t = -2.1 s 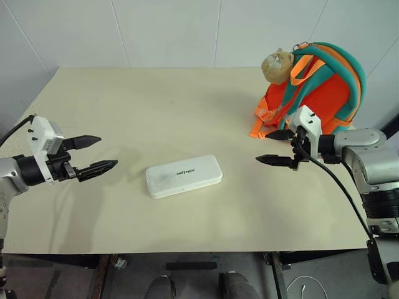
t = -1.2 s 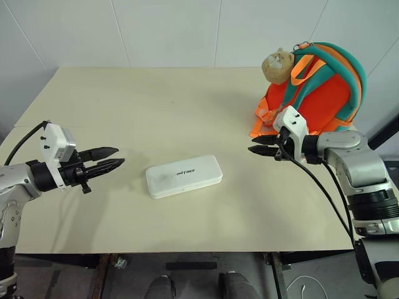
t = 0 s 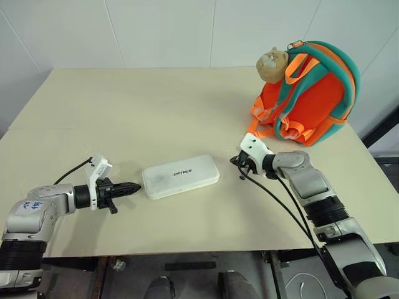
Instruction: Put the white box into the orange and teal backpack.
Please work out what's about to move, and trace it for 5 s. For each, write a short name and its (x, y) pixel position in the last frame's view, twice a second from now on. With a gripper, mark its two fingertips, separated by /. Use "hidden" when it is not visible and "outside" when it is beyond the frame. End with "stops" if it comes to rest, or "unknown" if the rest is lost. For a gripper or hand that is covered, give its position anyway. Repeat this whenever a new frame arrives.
white box: (184, 176) (184, 176) (188, 182) (193, 194) (195, 203) (195, 204) (195, 204) (195, 204) (197, 203) (199, 201) (201, 199)
left gripper: (140, 186)/(142, 187) (147, 189)/(148, 190) (149, 190)/(150, 192) (152, 198)/(152, 200) (152, 206)/(153, 208) (148, 197)/(151, 199) (138, 172)/(144, 177) (145, 187)/(140, 189) (155, 197)/(146, 202) (169, 195)/(157, 203) (174, 191)/(163, 200)
right gripper: (231, 159)/(229, 161) (221, 165)/(220, 167) (226, 175)/(226, 177) (234, 193)/(233, 195) (237, 200)/(237, 202) (243, 194)/(242, 199) (256, 177)/(254, 191) (253, 171)/(249, 193) (250, 170)/(245, 194) (247, 171)/(242, 195) (246, 171)/(241, 196)

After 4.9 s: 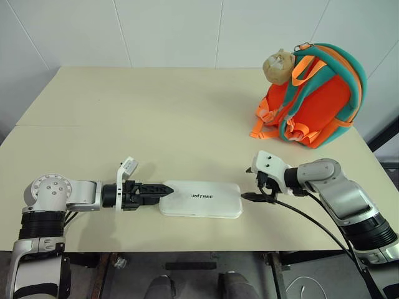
white box: (201, 199) (205, 198) (206, 195) (204, 194) (203, 193) (209, 184) (219, 179) (202, 159) (196, 147) stops
left gripper: (174, 191)/(162, 201) (173, 194)/(167, 198) (175, 191)/(170, 194) (174, 191)/(169, 194) (173, 192)/(168, 195) (177, 182)/(172, 186) (180, 179)/(174, 183) (165, 164)/(160, 169) (160, 156)/(156, 163) stops
right gripper: (246, 171)/(241, 196) (248, 171)/(243, 194) (250, 169)/(244, 192) (249, 167)/(242, 190) (248, 166)/(240, 188) (255, 161)/(246, 182) (266, 138)/(253, 159) (276, 132)/(257, 150) (294, 108)/(275, 120) (302, 106)/(283, 114) (306, 107)/(286, 113)

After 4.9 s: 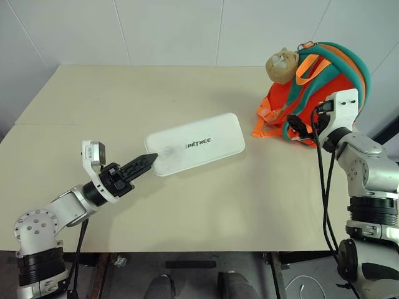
white box: (196, 145) (196, 143) (193, 141) (181, 138) (146, 128) (137, 124) (127, 119) (117, 115) (109, 108) (123, 113) (123, 117)
orange and teal backpack: (317, 95) (315, 95) (307, 93) (296, 92) (265, 103) (252, 121) (239, 140) (230, 151) (227, 147) stops
tan plush keychain: (282, 66) (280, 65) (271, 63) (257, 65) (218, 86) (207, 114) (196, 141) (187, 156) (183, 150) (182, 144) (181, 145)
left gripper: (158, 154)/(154, 161) (159, 154)/(155, 161) (156, 153)/(153, 160) (146, 149)/(142, 157) (113, 140)/(110, 147) (102, 135)/(99, 143) (91, 130)/(88, 138) (76, 127)/(73, 134) (61, 121)/(58, 123) (76, 128)/(68, 121) (75, 131)/(67, 120)
right gripper: (308, 110)/(287, 116) (298, 95)/(278, 101) (290, 88)/(275, 93) (265, 81)/(256, 78) (237, 99)/(229, 98) (236, 129)/(228, 131) (235, 159)/(227, 163) (232, 176)/(225, 181) (228, 171)/(221, 175) (226, 167)/(219, 172) (225, 166)/(218, 170)

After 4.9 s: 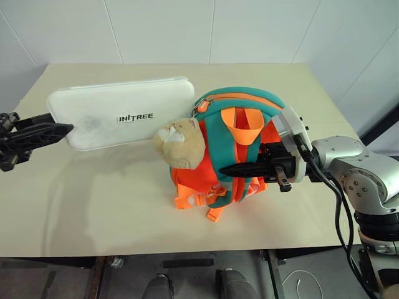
white box: (122, 113) (126, 133) (156, 133) hidden hidden hidden hidden hidden hidden hidden hidden
tan plush keychain: (180, 143) (186, 153) (178, 145) (177, 144) (180, 146) (179, 144) (184, 140) (169, 143) (149, 148) (147, 165) (151, 170)
left gripper: (74, 127)/(67, 117) (77, 145)/(69, 131) (110, 135)/(110, 120) (166, 137)/(166, 123) (187, 146)/(187, 120) (166, 160)/(164, 126) (186, 153)/(180, 128) (173, 150)/(168, 132) (148, 151)/(146, 138) (146, 165)/(142, 155) (152, 174)/(143, 159)
right gripper: (225, 166)/(218, 171) (226, 165)/(219, 169) (224, 164)/(218, 168) (222, 164)/(215, 168) (220, 163)/(213, 168) (220, 163)/(213, 167) (220, 162)/(213, 166) (219, 165)/(212, 169) (217, 169)/(211, 173) (217, 170)/(210, 175) (229, 166)/(223, 183)

